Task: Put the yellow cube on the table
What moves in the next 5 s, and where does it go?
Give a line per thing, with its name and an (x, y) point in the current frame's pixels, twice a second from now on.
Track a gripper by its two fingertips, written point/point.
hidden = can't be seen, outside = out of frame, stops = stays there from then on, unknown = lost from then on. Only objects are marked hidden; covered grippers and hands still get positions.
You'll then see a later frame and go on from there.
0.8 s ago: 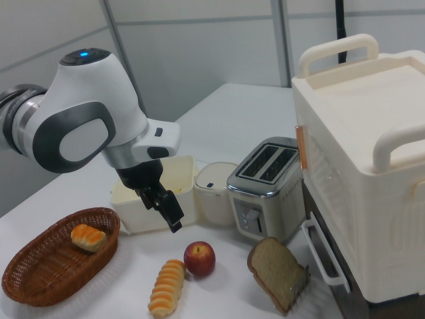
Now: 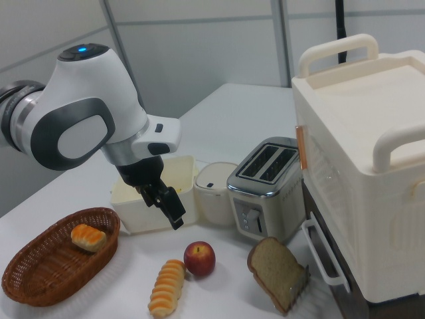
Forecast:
gripper: (178, 226)/(154, 205) (179, 226)/(154, 206) (179, 227)/(155, 206) (177, 231)/(152, 210) (174, 235)/(149, 214) (177, 238)/(154, 216) (198, 257)/(178, 227) (239, 279)/(220, 243) outside/(262, 286) outside/(260, 318) outside

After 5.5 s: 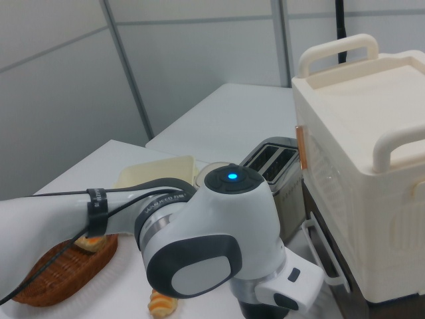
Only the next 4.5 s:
yellow cube: hidden hidden hidden hidden hidden hidden hidden hidden (226, 291) (250, 313)
gripper: outside outside outside outside outside outside (242, 299)/(229, 280) (230, 289)/(216, 273) (231, 289)/(212, 268) (232, 290)/(210, 265)

